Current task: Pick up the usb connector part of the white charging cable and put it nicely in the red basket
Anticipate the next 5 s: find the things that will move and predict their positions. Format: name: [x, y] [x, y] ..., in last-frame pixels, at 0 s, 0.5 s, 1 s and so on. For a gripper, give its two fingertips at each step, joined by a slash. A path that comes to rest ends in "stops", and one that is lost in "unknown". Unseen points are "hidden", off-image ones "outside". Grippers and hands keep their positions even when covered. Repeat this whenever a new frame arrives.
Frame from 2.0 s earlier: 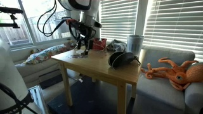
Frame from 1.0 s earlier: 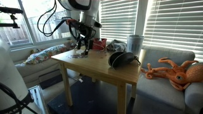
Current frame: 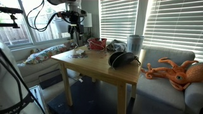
gripper: [80, 40]/[73, 39] [76, 38]/[69, 39] [76, 39]/[69, 39] [75, 43]/[68, 44] [79, 46]/[72, 47] [80, 47]/[75, 48] [78, 47]/[74, 48] [76, 48]/[74, 48] [77, 48]/[75, 48] [76, 47]/[75, 47] [76, 37]/[75, 37]

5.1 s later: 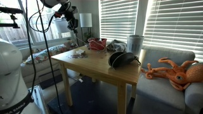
gripper: [77, 33]/[76, 33] [79, 26]/[78, 27] [87, 21]/[86, 21] [97, 16]/[97, 17] [100, 29]/[99, 29] [100, 39]/[100, 39] [101, 43]/[101, 43] [101, 43]/[101, 44] [102, 46]/[101, 46] [102, 42]/[100, 43] [102, 38]/[99, 40]

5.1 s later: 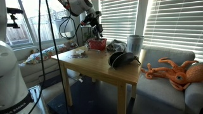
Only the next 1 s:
gripper: [102, 37]/[99, 39] [100, 30]/[95, 33] [93, 24]/[87, 26]

